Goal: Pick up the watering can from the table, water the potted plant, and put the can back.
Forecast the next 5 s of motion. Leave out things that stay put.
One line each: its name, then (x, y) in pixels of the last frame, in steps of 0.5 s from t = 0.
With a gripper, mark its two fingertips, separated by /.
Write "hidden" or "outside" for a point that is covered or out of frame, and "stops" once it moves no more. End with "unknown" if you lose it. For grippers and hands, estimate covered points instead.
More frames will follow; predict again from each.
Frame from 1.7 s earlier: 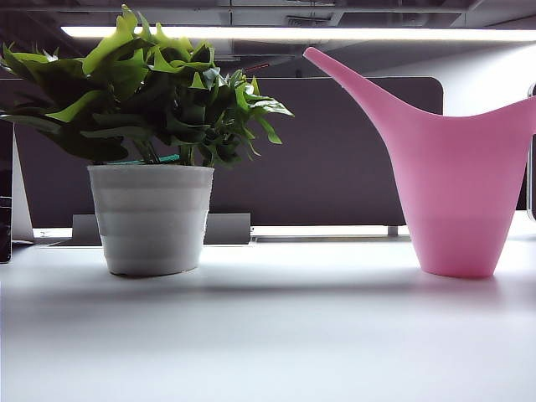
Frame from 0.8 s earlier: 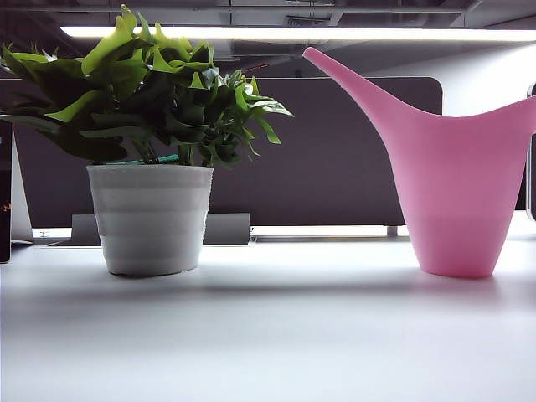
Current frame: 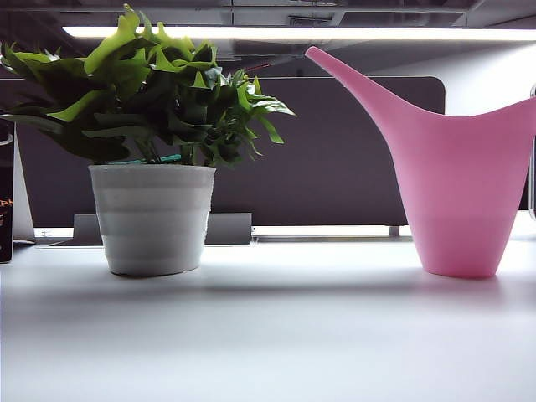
pink watering can: (456, 169) (456, 169) (456, 169) (458, 169) (467, 117) (437, 47) (418, 8) (416, 1) (411, 4) (400, 7) (405, 8)
black robot gripper: outside outside outside (522, 159)/(514, 151) (530, 99)/(521, 96) outside outside outside outside outside outside

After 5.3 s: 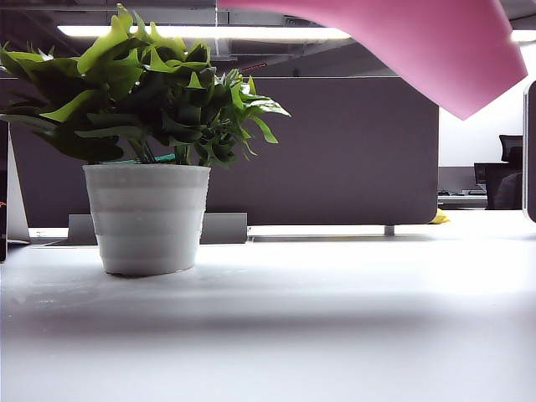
pink watering can: (422, 13) (466, 35) (491, 84) (491, 133) (486, 162) (481, 164) stops
black robot gripper: outside outside outside outside outside outside outside outside (523, 137)/(534, 139) (498, 143)/(534, 144) (492, 144)/(534, 146)

